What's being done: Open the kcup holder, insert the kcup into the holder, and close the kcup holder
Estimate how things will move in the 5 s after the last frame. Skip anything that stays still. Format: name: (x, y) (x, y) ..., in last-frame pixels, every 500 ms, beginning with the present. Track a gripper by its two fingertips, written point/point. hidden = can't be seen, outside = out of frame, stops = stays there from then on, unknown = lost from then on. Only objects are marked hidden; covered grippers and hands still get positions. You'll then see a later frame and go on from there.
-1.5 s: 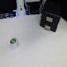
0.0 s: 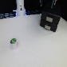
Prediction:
black k-cup holder drawer with silver handle: (51, 15) (51, 15) (51, 15) (51, 15) (51, 15) (51, 15) (51, 15) (51, 16) (50, 18) (50, 21) (49, 23)
robot gripper: (41, 6)/(52, 8) (44, 9)/(53, 12) (46, 12)/(55, 15) (47, 15)/(55, 18) (46, 18)/(55, 22) (46, 20)/(54, 23) (46, 20)/(53, 22) (46, 21)/(52, 23) (45, 24)/(52, 27) (44, 27)/(51, 31) (43, 30)/(51, 34)

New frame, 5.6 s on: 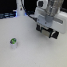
robot gripper: (41, 32)/(50, 37) (41, 32)/(50, 38) (39, 30)/(48, 38) (35, 29)/(44, 39) (32, 29)/(38, 41) (28, 29)/(32, 42) (24, 30)/(24, 43) (19, 30)/(18, 43) (14, 34)/(11, 49) (14, 35)/(12, 49) (15, 36)/(12, 49)

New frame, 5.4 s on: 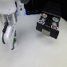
white k-cup with green lid: (14, 43) (14, 43) (14, 43) (14, 42) (18, 32) (25, 20) (32, 12) (39, 9) (44, 8) (47, 9) (48, 11)
robot gripper: (15, 36)/(13, 49) (15, 39)/(13, 51) (15, 40)/(13, 49) (15, 39)/(13, 47) (18, 29)/(18, 36) (24, 18)/(26, 23) (31, 10)/(35, 13) (37, 8)/(42, 11) (42, 7)/(48, 10) (45, 8)/(51, 10) (46, 10)/(51, 12)

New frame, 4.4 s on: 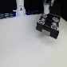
white k-cup with green lid: (47, 9) (48, 10) (48, 13) (47, 15) (49, 16) (50, 16) (50, 18) (49, 20) (49, 22) (48, 22) (48, 22)
robot gripper: (44, 8)/(50, 10) (46, 10)/(52, 12) (45, 12)/(51, 14) (45, 14)/(50, 17) (46, 14)/(52, 17) (47, 15)/(53, 18) (47, 17)/(53, 20) (46, 19)/(52, 22) (46, 19)/(53, 22) (46, 17)/(56, 20) (44, 16)/(56, 19)

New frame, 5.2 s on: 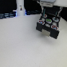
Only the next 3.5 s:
black k-cup holder drawer with silver handle: (48, 25) (48, 25) (48, 25) (48, 25) (48, 25) (49, 24) (50, 21) (50, 18)
robot gripper: (44, 16)/(56, 18) (42, 21)/(54, 25) (40, 27)/(53, 32) (39, 34)/(52, 39) (39, 37)/(51, 38) (41, 36)/(52, 36) (44, 33)/(54, 33) (46, 29)/(55, 28)

